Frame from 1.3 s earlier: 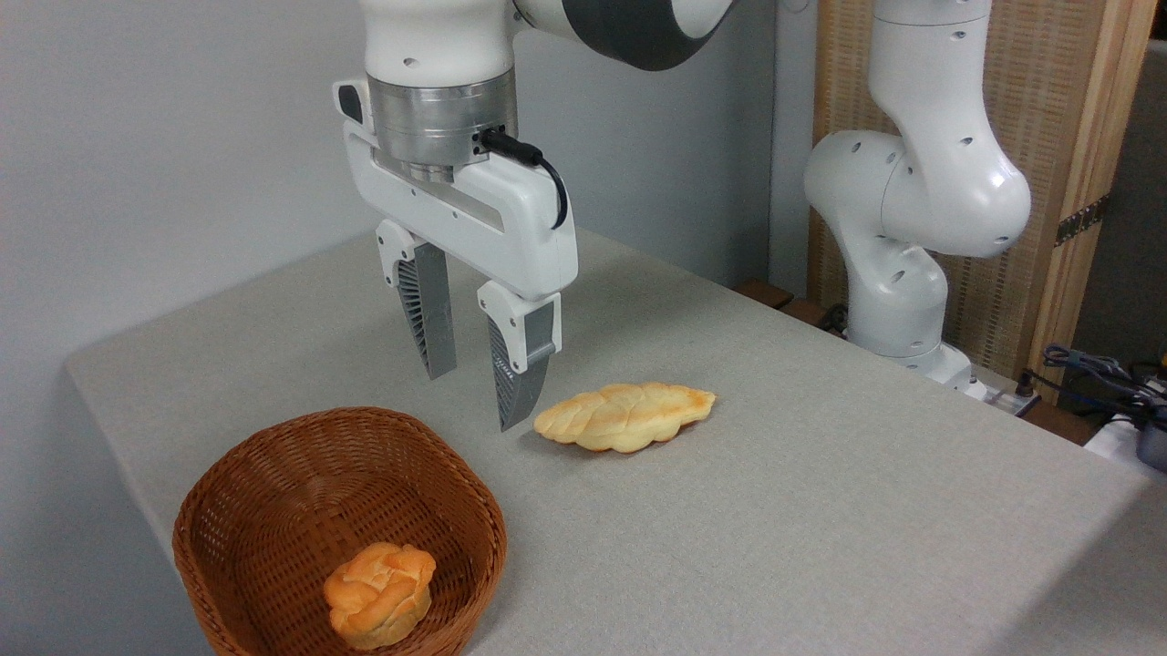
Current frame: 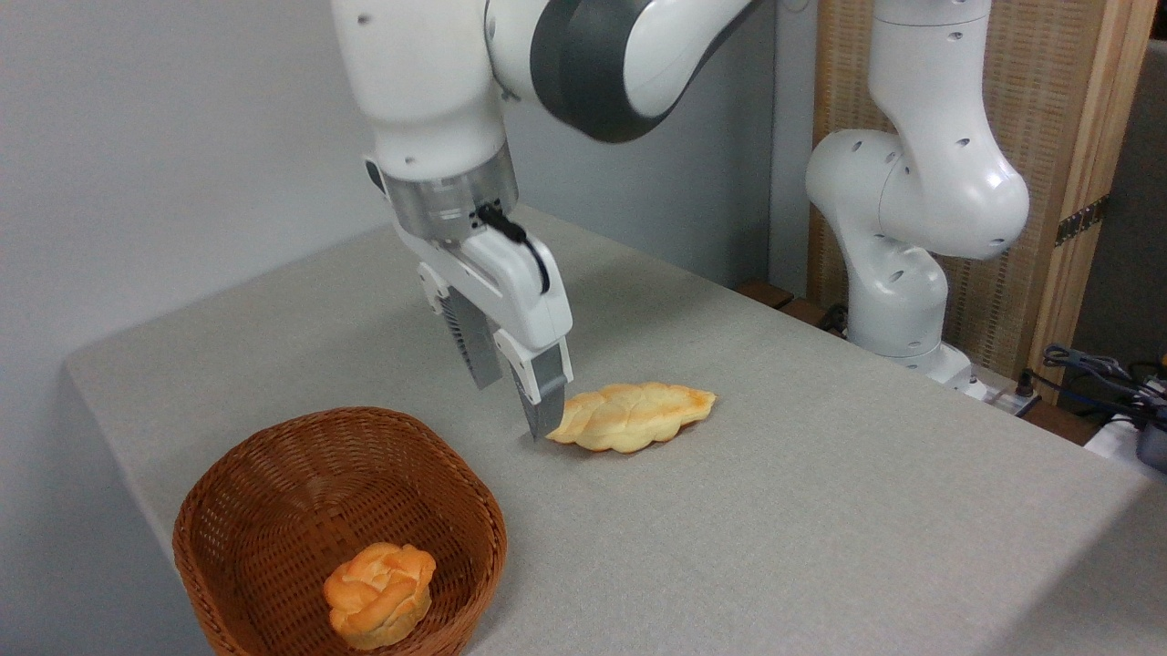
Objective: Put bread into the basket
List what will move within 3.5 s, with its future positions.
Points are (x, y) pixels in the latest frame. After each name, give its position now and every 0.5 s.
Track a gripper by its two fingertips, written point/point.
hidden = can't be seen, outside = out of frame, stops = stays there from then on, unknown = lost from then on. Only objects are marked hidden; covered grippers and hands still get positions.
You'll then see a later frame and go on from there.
long pale braided bread: (624, 415) (626, 414) (626, 414) (623, 415) (620, 415) (609, 415) (522, 408) (458, 483)
robot gripper: (485, 384)/(542, 436) (557, 391)/(588, 448) (599, 398)/(614, 453) (597, 403)/(609, 445) (596, 409)/(603, 438) (583, 408)/(589, 430) (501, 394)/(511, 417) (388, 421)/(408, 443)

